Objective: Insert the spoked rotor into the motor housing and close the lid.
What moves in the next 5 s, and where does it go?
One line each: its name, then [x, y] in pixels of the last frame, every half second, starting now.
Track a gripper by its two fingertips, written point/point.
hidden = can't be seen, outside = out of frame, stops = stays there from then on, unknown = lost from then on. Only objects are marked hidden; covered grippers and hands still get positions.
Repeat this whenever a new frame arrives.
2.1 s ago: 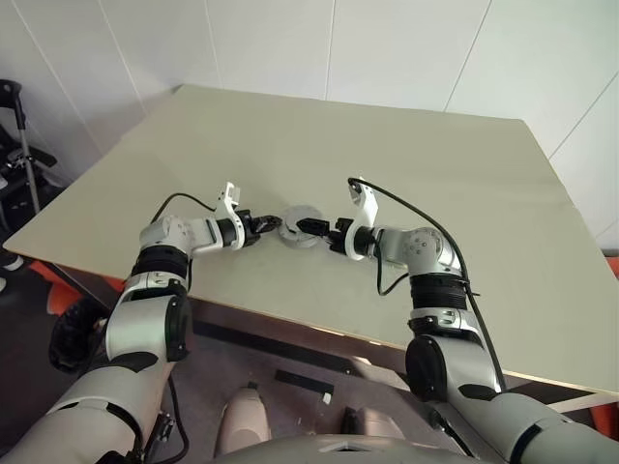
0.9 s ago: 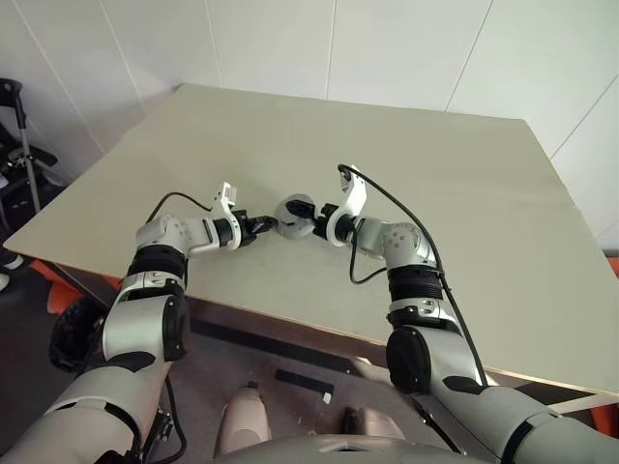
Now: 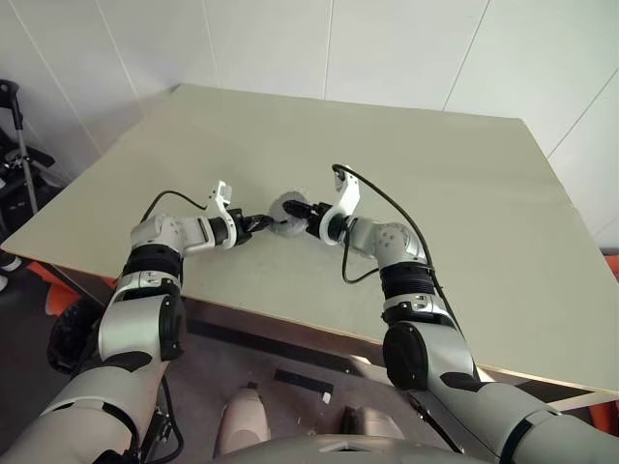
round silver motor housing with lid: [289, 214] [288, 212] [288, 199] [288, 187] [288, 174] [290, 172] [285, 168] [280, 166] [281, 174] stops
left gripper: [274, 219]/[272, 222] [271, 219]/[269, 222] [270, 204]/[268, 207] [253, 179]/[251, 183] [241, 175]/[239, 180] [265, 164]/[261, 183] [263, 148]/[263, 178] [262, 136]/[265, 176] [284, 160]/[289, 196] [270, 151]/[272, 190] [271, 164]/[273, 191]
right gripper: [282, 204]/[289, 218] [284, 205]/[290, 218] [289, 190]/[290, 206] [293, 176]/[293, 193] [294, 162]/[293, 182] [295, 160]/[294, 180] [291, 156]/[290, 177] [287, 153]/[287, 175] [285, 155]/[286, 177] stops

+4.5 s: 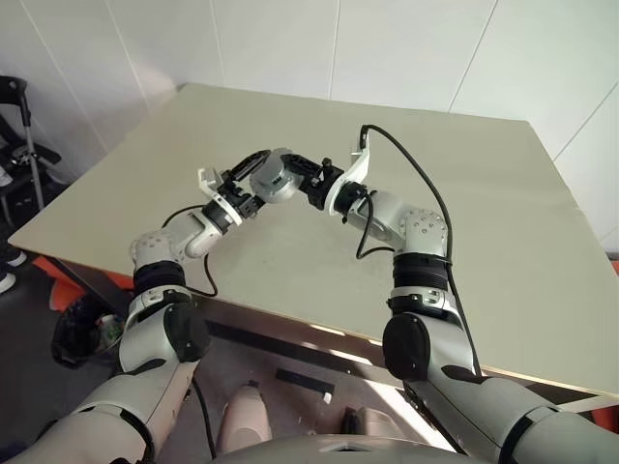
round silver motor housing with lid: [277, 176] [278, 176] [277, 171] [276, 171] [275, 172] [277, 175] [281, 179] [274, 181] [244, 177] [212, 197] [213, 204]
left gripper: [270, 151]/[272, 190] [271, 164]/[273, 191] [268, 161]/[271, 187] [266, 162]/[270, 188] [265, 162]/[269, 188] [268, 163]/[271, 189] [272, 168]/[274, 193] [265, 169]/[267, 193] [236, 166]/[238, 189] [205, 185]/[209, 204] [208, 192]/[210, 210]
right gripper: [280, 156]/[283, 179] [282, 156]/[284, 179] [284, 152]/[284, 175] [283, 152]/[283, 176] [281, 154]/[282, 178] [279, 160]/[282, 187] [287, 157]/[290, 183] [300, 161]/[312, 183] [313, 163]/[325, 178] [323, 156]/[327, 162] [321, 156]/[325, 162]

